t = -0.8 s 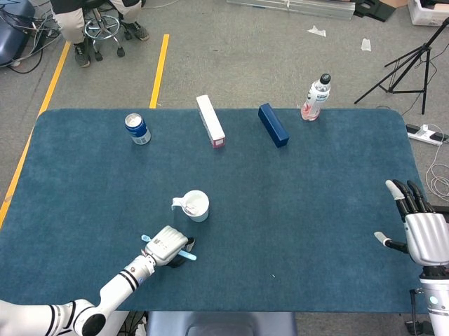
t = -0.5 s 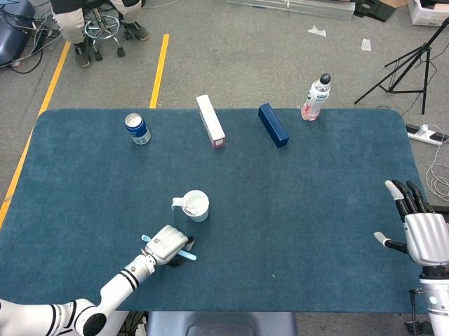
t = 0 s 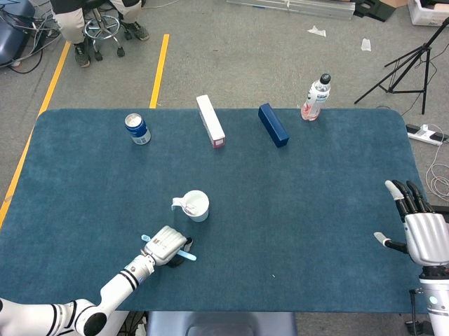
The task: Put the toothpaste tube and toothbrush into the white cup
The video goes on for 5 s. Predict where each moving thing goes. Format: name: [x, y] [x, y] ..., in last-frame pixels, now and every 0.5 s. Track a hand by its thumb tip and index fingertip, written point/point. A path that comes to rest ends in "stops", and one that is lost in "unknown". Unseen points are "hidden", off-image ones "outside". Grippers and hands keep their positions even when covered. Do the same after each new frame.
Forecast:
light blue toothbrush: [169, 248] [166, 251] [166, 253] [164, 253] [160, 246] [152, 237] [149, 220] [157, 202] [169, 190] [185, 192] [196, 199]
left robot hand: [184, 258]/[186, 250] [182, 259]/[183, 251] [183, 260]/[182, 252] [182, 258]/[181, 251] [180, 251]/[179, 244] [173, 241]/[172, 233] [173, 224]/[170, 216] [181, 207]/[179, 198] [193, 190]/[189, 181] [208, 188]/[205, 179] [217, 195]/[213, 186]
right robot hand: [375, 233]/[387, 181] [375, 233]/[387, 181] [375, 233]/[387, 181] [374, 233]/[386, 182] [373, 234]/[384, 182] [372, 234]/[382, 183] [370, 236]/[380, 184] stops

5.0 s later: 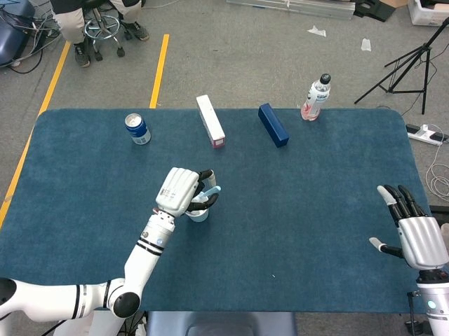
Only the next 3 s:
light blue toothbrush: [196, 199] [195, 201] [188, 200] stops
left robot hand: [217, 195]/[213, 186] [215, 197]/[213, 188] [208, 195]/[206, 190] [202, 197]/[199, 193] [176, 202]/[175, 184] [132, 216]/[133, 186] [89, 236]/[88, 205]

